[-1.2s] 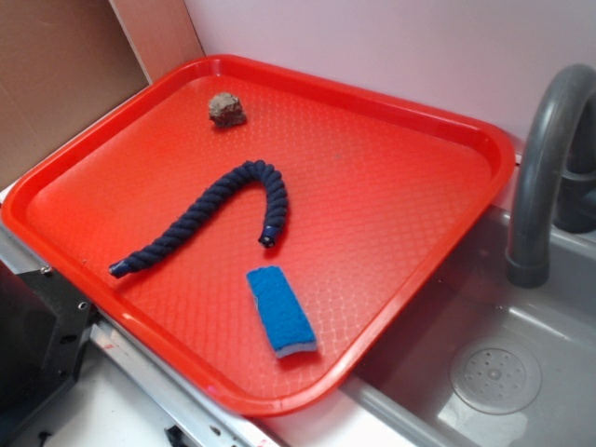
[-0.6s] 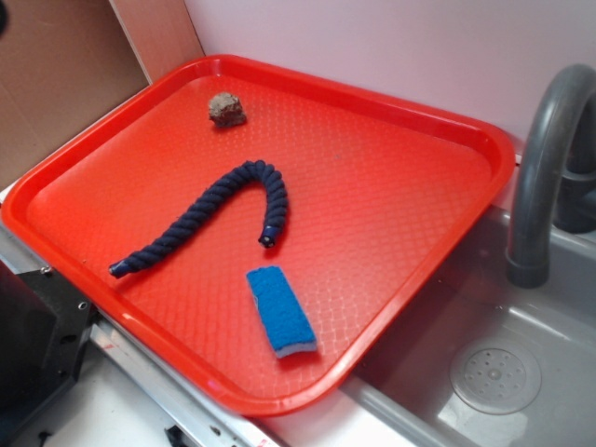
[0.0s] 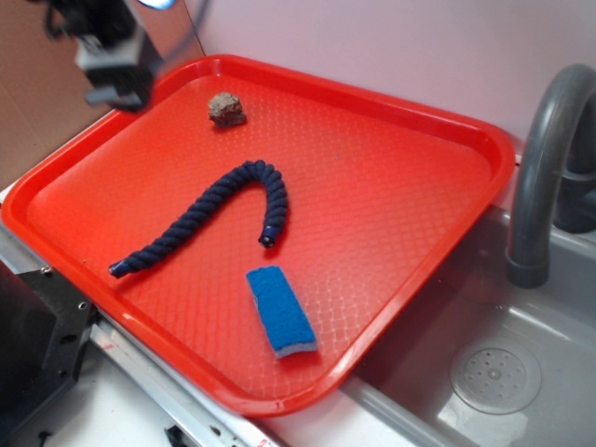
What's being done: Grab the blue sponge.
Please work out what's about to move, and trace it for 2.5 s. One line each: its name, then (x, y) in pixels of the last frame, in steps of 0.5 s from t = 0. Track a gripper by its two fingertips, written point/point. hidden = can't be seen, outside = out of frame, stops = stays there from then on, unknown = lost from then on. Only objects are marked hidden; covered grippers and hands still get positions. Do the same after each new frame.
blue sponge: (281, 311) (281, 311) (281, 311) (285, 312) (294, 307) (302, 302)
robot's right gripper: (199, 26)/(180, 103) (338, 177)/(267, 245) (331, 271)/(241, 294) (348, 307)/(264, 323) (356, 314)/(284, 332) (315, 293)/(270, 319)

